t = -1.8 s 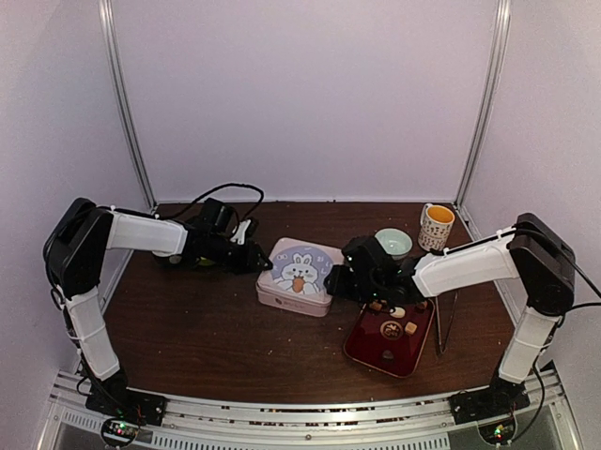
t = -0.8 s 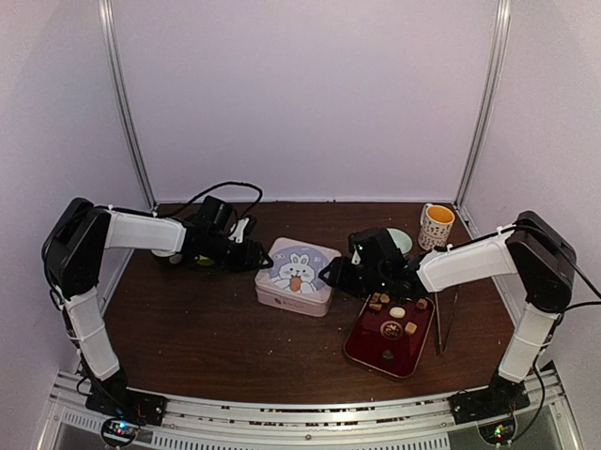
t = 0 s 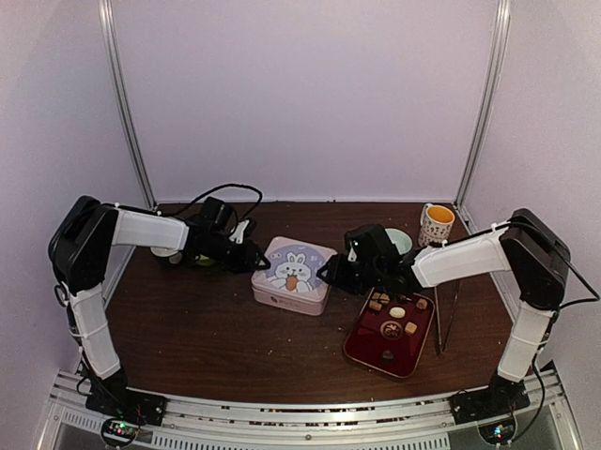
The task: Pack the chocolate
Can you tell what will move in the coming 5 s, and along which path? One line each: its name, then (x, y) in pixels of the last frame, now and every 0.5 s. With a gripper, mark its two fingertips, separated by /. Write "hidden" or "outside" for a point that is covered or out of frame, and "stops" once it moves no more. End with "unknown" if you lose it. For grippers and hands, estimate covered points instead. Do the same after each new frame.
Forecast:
pink tin lid with rabbit picture: (294, 268) (293, 268) (292, 268) (289, 270) (288, 271) (288, 271) (288, 273) (286, 286) (283, 299) (283, 305) (284, 306)
pink square tin box: (294, 279) (293, 279) (292, 279) (289, 280) (288, 280) (288, 280) (288, 282) (286, 296) (284, 309) (284, 313) (284, 314)
robot's left gripper: (260, 269)/(268, 267) (259, 273)/(266, 271) (259, 274)/(265, 273) (254, 277)/(260, 276) (245, 272)/(261, 269) (252, 264)/(267, 260) (260, 260)/(273, 255) (265, 259)/(273, 255) (277, 274)/(283, 272) (279, 277)/(289, 275) (281, 268)/(290, 267)
robot's right gripper: (317, 275)/(330, 280) (316, 275)/(329, 280) (315, 276)/(328, 281) (311, 286)/(325, 290) (330, 259)/(347, 264) (312, 246)/(336, 255) (303, 238)/(323, 248) (306, 250)/(320, 257) (314, 288)/(328, 293) (312, 289)/(331, 293) (298, 271)/(316, 275)

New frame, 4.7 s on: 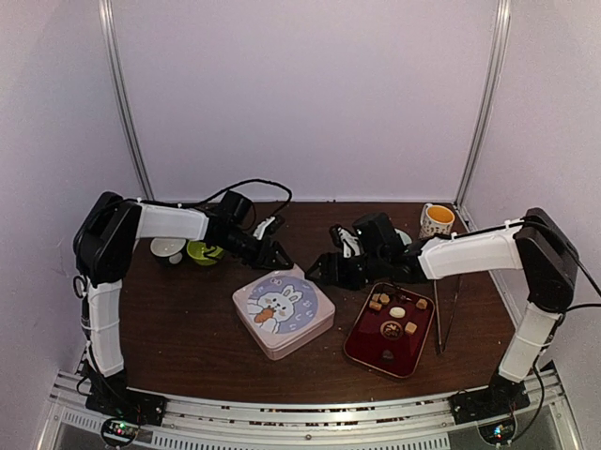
robot's left gripper: (282, 268)/(292, 267) (280, 271)/(288, 270) (281, 272)/(286, 271) (283, 273)/(287, 272) (284, 274)/(287, 272) (280, 271)/(286, 270) (258, 264)/(264, 264) (246, 288)/(246, 288) (239, 279)/(239, 279) (249, 290)/(249, 290) (257, 308)/(257, 308)
robot's right gripper: (306, 276)/(326, 280) (299, 272)/(315, 276) (294, 272)/(305, 276) (294, 271)/(301, 274) (295, 271)/(300, 274) (302, 265)/(310, 268) (298, 256)/(304, 257) (296, 266)/(296, 267) (292, 260)/(293, 260) (293, 267)/(294, 267) (323, 289)/(323, 289)

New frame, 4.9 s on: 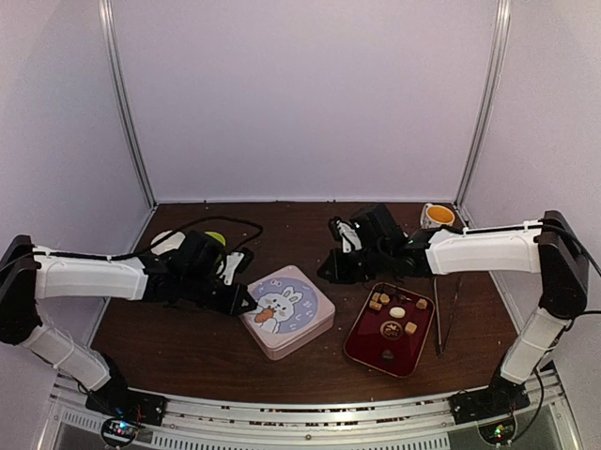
robot's left gripper: (255, 306)/(255, 306) (267, 325)/(267, 325) (277, 325)/(277, 325) (280, 337)/(280, 337) (258, 317)/(262, 319) (188, 250)/(222, 265) (145, 239)/(184, 248) (112, 239)/(150, 240) (108, 247)/(142, 247) (117, 243)/(149, 243) (119, 239)/(151, 240)
robot's right gripper: (318, 274)/(318, 274) (326, 302)/(326, 302) (325, 305)/(326, 305) (326, 305)/(326, 305) (352, 263)/(353, 263) (418, 235)/(442, 234) (443, 244)/(479, 242) (464, 246)/(497, 250) (457, 239)/(491, 244) stops

